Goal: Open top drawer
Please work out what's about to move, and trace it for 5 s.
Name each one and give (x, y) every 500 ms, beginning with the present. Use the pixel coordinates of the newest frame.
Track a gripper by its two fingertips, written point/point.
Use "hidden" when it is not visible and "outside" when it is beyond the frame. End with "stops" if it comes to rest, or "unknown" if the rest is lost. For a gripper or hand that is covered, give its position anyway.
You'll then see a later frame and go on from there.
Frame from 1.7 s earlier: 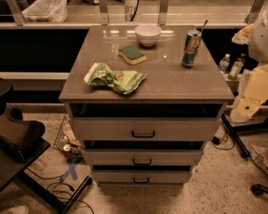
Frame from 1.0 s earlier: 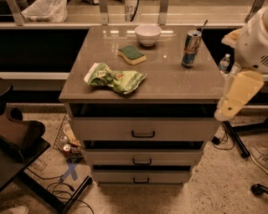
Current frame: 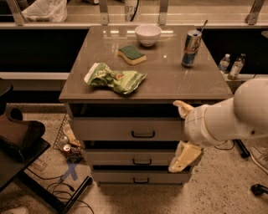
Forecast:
gray drawer with black handle: (145, 121) (145, 121) (145, 121) (145, 121) (145, 121) (145, 121) (145, 121) (145, 122) (145, 126) stops
robot gripper with yellow fingers: (174, 103)/(170, 170) (173, 98)/(167, 164) (172, 100)/(166, 161) (171, 104)/(165, 160) (170, 108)/(164, 158) (168, 111)/(162, 158) (166, 114)/(161, 158) (165, 117)/(160, 145) (162, 122)/(161, 134) (162, 123)/(160, 135) (162, 126)/(161, 138)

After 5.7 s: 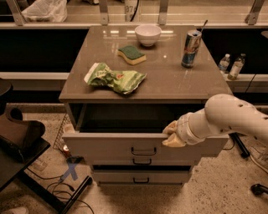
gray drawer with black handle: (145, 130) (146, 134) (146, 134) (146, 136) (146, 138) (146, 141) (146, 142) stops
robot gripper with yellow fingers: (163, 132)/(163, 143) (169, 137)/(169, 148) (170, 138)/(171, 149) (173, 142)/(174, 153) (176, 145)/(176, 156) (186, 156)/(187, 163) (192, 154)/(192, 160) (192, 146)/(192, 153) (186, 143)/(187, 148) (182, 140)/(183, 145) (185, 150)/(187, 155)

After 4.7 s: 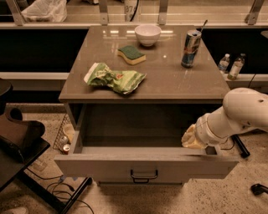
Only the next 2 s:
gray drawer with black handle: (146, 142) (146, 146) (146, 153) (147, 158) (147, 158)
robot gripper with yellow fingers: (182, 140)/(183, 145) (185, 152)/(187, 157) (185, 162)/(186, 167) (183, 169)/(185, 174) (183, 168)/(184, 174)

